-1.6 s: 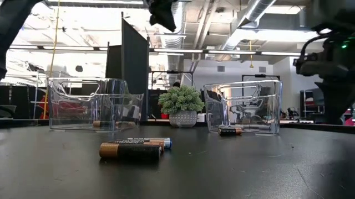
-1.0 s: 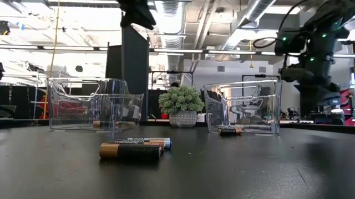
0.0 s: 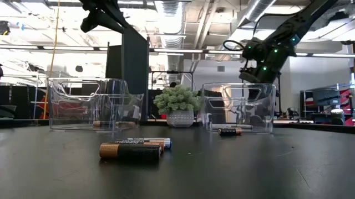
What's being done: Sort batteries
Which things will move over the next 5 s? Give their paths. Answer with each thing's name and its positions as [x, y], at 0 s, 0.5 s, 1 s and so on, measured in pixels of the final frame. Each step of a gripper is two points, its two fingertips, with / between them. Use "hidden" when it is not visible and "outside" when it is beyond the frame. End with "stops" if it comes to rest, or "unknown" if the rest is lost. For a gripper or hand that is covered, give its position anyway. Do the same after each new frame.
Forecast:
left gripper: [124, 34]/[84, 32] [125, 33]/[86, 31] [123, 36]/[85, 31] [117, 43]/[80, 33] [105, 47]/[62, 32] [80, 42]/[17, 25] outside outside outside outside outside
right gripper: [246, 109]/[250, 109] [257, 96]/[260, 96] [275, 89]/[278, 89] [304, 90]/[308, 89] [325, 90]/[329, 90] outside outside outside outside outside outside

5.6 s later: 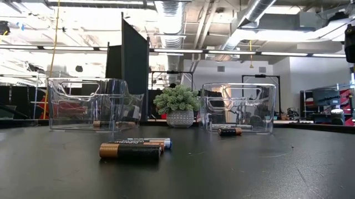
left gripper: outside outside outside [187, 58]/[183, 57] [203, 77]/[199, 75] [221, 107]/[218, 106] [225, 125]/[222, 123] [228, 120]/[219, 118] [225, 101]/[205, 95] [194, 56]/[165, 39] [164, 40]/[128, 16]

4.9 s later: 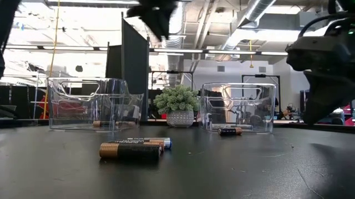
right gripper: [305, 124]/[311, 123] [310, 125]/[315, 123] [315, 125]/[320, 124] [319, 125]/[325, 124] stops

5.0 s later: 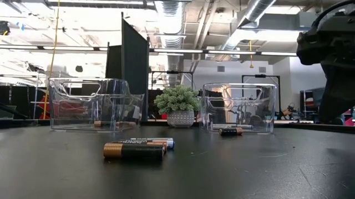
silver and blue battery: hidden [45, 135] [129, 93] [212, 51] [222, 81] [231, 120] [231, 123] [232, 126] stops
left gripper: outside [33, 137]/[37, 134] [123, 95]/[123, 93] [213, 52]/[209, 51] [222, 80]/[219, 80] [231, 119]/[227, 118] [230, 122]/[225, 120] [227, 103]/[212, 99] [202, 46]/[164, 40] [118, 43]/[63, 31] outside
right gripper: [321, 124]/[326, 123] [317, 122]/[322, 121] [312, 121]/[317, 120] [307, 120]/[312, 119] [290, 120]/[295, 119] [285, 120]/[290, 119] [285, 120]/[290, 119] [286, 120]/[290, 119] [293, 120]/[297, 120] [309, 121]/[314, 120] [313, 121]/[318, 120]

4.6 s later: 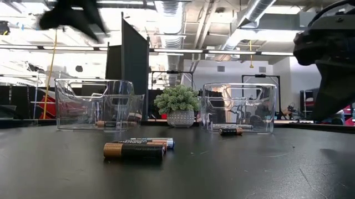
right gripper: [313, 122]/[318, 121] [313, 121]/[318, 120] [312, 121]/[317, 119] [312, 120]/[317, 118] [311, 118]/[316, 117] [309, 117]/[314, 116] [306, 115]/[311, 114] [301, 123]/[307, 123] [297, 131]/[303, 131] [292, 139]/[300, 139] [310, 142]/[318, 143]

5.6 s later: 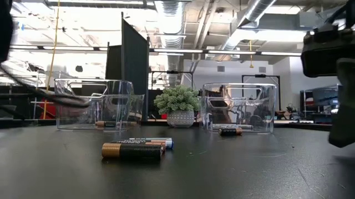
black and copper battery: hidden [55, 94] [67, 83] [115, 55] [114, 102] [113, 116] [106, 122] stops
left gripper: outside [55, 95]/[60, 91] [66, 84]/[70, 81] [114, 56]/[118, 54] [113, 103]/[116, 102] [112, 117]/[115, 116] [109, 123]/[112, 121] [111, 125]/[111, 122] [116, 102]/[104, 95] [122, 63]/[95, 51] [138, 32]/[94, 40]
right gripper: [332, 145]/[340, 146] [351, 145]/[354, 147] outside [341, 143]/[354, 144] [288, 137]/[354, 133] [256, 131]/[346, 134] [250, 128]/[341, 133] [248, 126]/[341, 133] [249, 127]/[339, 132] [251, 128]/[336, 132] [265, 134]/[339, 132]

